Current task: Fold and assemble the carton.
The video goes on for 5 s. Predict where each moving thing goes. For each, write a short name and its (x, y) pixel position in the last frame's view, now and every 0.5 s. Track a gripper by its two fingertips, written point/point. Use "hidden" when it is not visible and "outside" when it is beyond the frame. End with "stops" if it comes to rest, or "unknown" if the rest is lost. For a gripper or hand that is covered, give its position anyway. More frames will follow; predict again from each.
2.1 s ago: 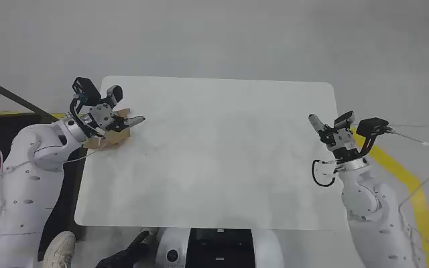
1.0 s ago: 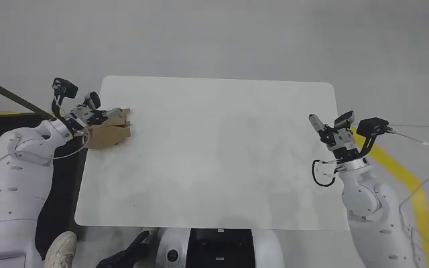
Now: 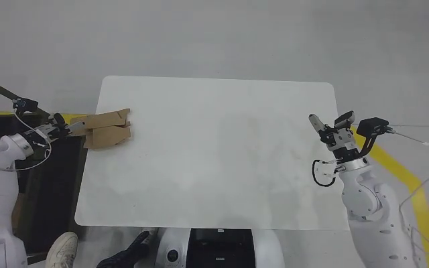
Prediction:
brown cardboard carton: (105, 129) (105, 129) (105, 129) (105, 129) (105, 128) (109, 122) (118, 112) (151, 120) (183, 134) (210, 147) (212, 147)
robot's left gripper: (62, 118)/(84, 124) (61, 129)/(84, 129) (63, 137)/(85, 131) (69, 134)/(85, 122) (75, 127)/(82, 118) (80, 113)/(80, 113) (85, 91)/(85, 90) (125, 94)/(125, 94) (165, 105)/(165, 105) (198, 117)/(198, 117) (200, 117)/(200, 117)

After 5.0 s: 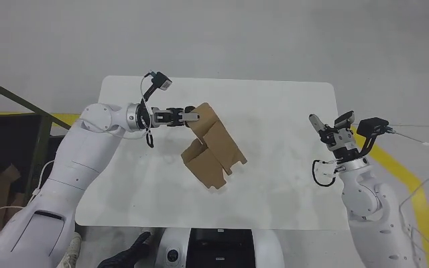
brown cardboard carton: (212, 147) (212, 147) (218, 137) (217, 127) (217, 127) (218, 128) stops
robot's left gripper: (200, 117)/(200, 117) (200, 117)/(200, 117) (200, 106)/(200, 106) (196, 98)/(196, 98) stops
robot's right gripper: (309, 117)/(341, 111) (306, 118)/(335, 113) (276, 155)/(280, 139) (253, 182)/(249, 160) (247, 183)/(244, 162) (240, 187)/(232, 168) (259, 181)/(237, 162) (264, 179)/(234, 162) (255, 170)/(227, 160) (245, 167)/(223, 160) (228, 160)/(221, 158)

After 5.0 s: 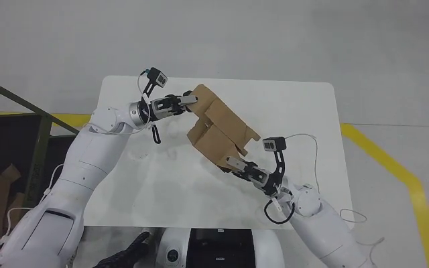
brown cardboard carton: (221, 129) (222, 130) (223, 131) (221, 147) (225, 155) (224, 147) (224, 144) (224, 139) (223, 137) (223, 135) (220, 140)
robot's left gripper: (198, 99)/(198, 99) (198, 99)/(198, 99) (199, 103)/(193, 95) (197, 106)/(187, 94) (197, 106)/(187, 94) (197, 106)/(187, 94) (197, 111)/(185, 97) (202, 126)/(188, 111) (205, 129)/(192, 112) (207, 133)/(193, 115) (212, 138)/(199, 118)
robot's right gripper: (228, 160)/(221, 158) (225, 155)/(224, 155) (229, 154)/(228, 154) (228, 174)/(228, 173) (237, 171)/(237, 171) (236, 159)/(236, 160) (236, 157)/(236, 157) (234, 149)/(234, 149) (233, 144)/(233, 144) (233, 143)/(233, 143) (227, 149)/(226, 149)

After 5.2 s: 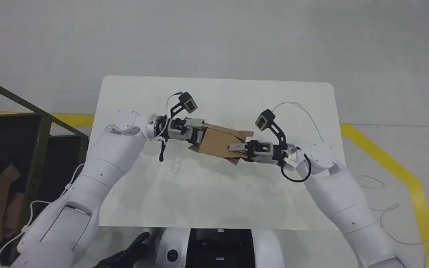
brown cardboard carton: (219, 141) (218, 141) (217, 140) (217, 139) (218, 139) (219, 140) (216, 139) (213, 135) stops
robot's left gripper: (213, 142)/(202, 122) (216, 143)/(210, 130) (218, 142)/(217, 137) (217, 138)/(217, 138) (218, 139)/(218, 139) (222, 141)/(222, 141) (220, 141)/(220, 141) (212, 135)/(212, 135) stops
robot's right gripper: (227, 148)/(227, 148) (227, 145)/(227, 146) (226, 143)/(226, 144) (227, 143)/(227, 143) (248, 127)/(233, 145) (241, 127)/(223, 144) (241, 121)/(223, 137) (251, 122)/(230, 138) (240, 137)/(220, 153) (232, 137)/(212, 153) (251, 129)/(229, 144)

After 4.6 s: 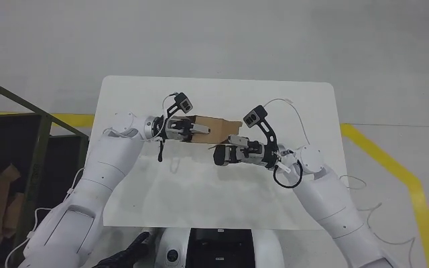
brown cardboard carton: (209, 131) (210, 133) (213, 138) (216, 141) (216, 141) (212, 139) (208, 134) (209, 140) (207, 146) (206, 147) (204, 149)
robot's left gripper: (211, 131)/(211, 131) (211, 134)/(211, 134) (214, 139)/(214, 139) (217, 142)/(217, 142) (218, 143)/(218, 143) (216, 140)/(216, 140) (211, 133)/(211, 133) (215, 140)/(215, 140) (212, 147)/(212, 147) (210, 149)/(210, 148) (209, 152)/(209, 151)
robot's right gripper: (231, 138)/(212, 154) (252, 128)/(230, 143) (257, 114)/(234, 129) (249, 113)/(230, 126) (246, 112)/(227, 123) (254, 108)/(232, 120) (268, 106)/(254, 120) (259, 137)/(250, 148) (256, 154)/(247, 164) (254, 158)/(245, 167) (253, 153)/(247, 164)

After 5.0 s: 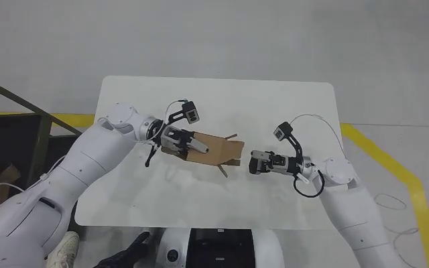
brown cardboard carton: (204, 149) (202, 152) (200, 154) (200, 155) (199, 156) stops
robot's right gripper: (253, 153)/(247, 164) (245, 155)/(244, 165) (235, 153)/(236, 163) (225, 158)/(227, 165) (218, 162)/(221, 168) (212, 164)/(218, 168) (221, 157)/(224, 163) (262, 132)/(246, 135) (260, 124)/(232, 128) (263, 144)/(229, 147) (265, 142)/(232, 144)

